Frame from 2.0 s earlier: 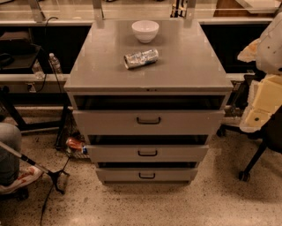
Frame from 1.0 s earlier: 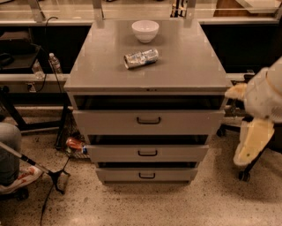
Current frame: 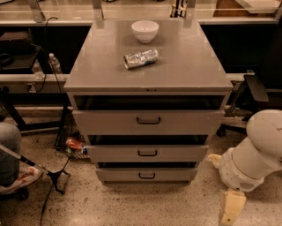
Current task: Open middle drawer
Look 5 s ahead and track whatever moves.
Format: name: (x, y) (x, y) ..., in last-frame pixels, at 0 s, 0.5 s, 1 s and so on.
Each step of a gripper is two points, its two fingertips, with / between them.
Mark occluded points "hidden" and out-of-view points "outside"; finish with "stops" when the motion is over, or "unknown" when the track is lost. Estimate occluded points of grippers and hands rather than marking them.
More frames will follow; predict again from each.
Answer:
robot gripper: (207, 158)/(225, 223) (207, 159)/(224, 224) (201, 162)/(216, 223) (192, 163)/(205, 218) (185, 160)/(194, 211) (184, 157)/(194, 207) (182, 152)/(195, 199) (177, 148)/(189, 191) (173, 144)/(184, 185) (173, 136)/(182, 174) (177, 134)/(183, 172)

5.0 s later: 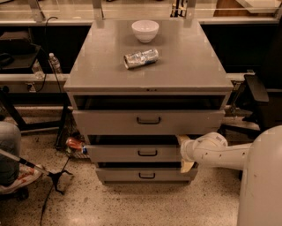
gray drawer with black handle: (148, 149) (148, 149) (148, 149) (148, 150) (148, 151) (148, 152) (147, 154) (147, 155) (148, 157) (148, 160) (148, 162)
robot gripper: (177, 134)/(183, 172) (182, 134)/(185, 168) (184, 138)/(185, 166) (184, 142)/(185, 164) (184, 145)/(185, 165) (184, 148)/(185, 166) (183, 151)/(183, 169) (184, 153)/(184, 171) (185, 158)/(185, 176) (185, 163)/(185, 182) (186, 168)/(185, 187)

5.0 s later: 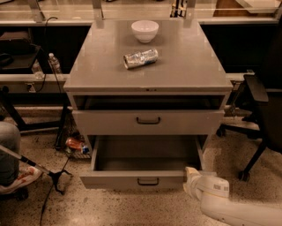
gray drawer with black handle: (148, 162) (148, 163) (148, 163) (148, 163) (148, 163) (148, 163) (148, 163) (148, 164) (149, 168) (149, 172) (149, 175)
robot gripper: (186, 168)/(185, 187) (186, 168)/(184, 191) (186, 168)/(184, 194) (185, 167)/(183, 198) (185, 164)/(184, 200) (185, 160)/(184, 202) (183, 162)/(183, 199) (182, 170)/(182, 194) (184, 177)/(183, 196) (189, 186)/(186, 205) (193, 190)/(189, 210)

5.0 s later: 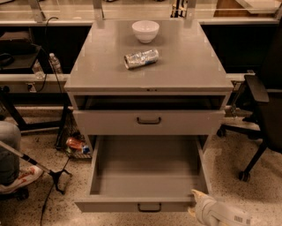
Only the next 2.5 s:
robot gripper: (193, 190)/(189, 210) (194, 191)/(189, 210) (194, 191)/(189, 210) (195, 190)/(190, 213) (198, 188)/(192, 222) (212, 175)/(201, 220)

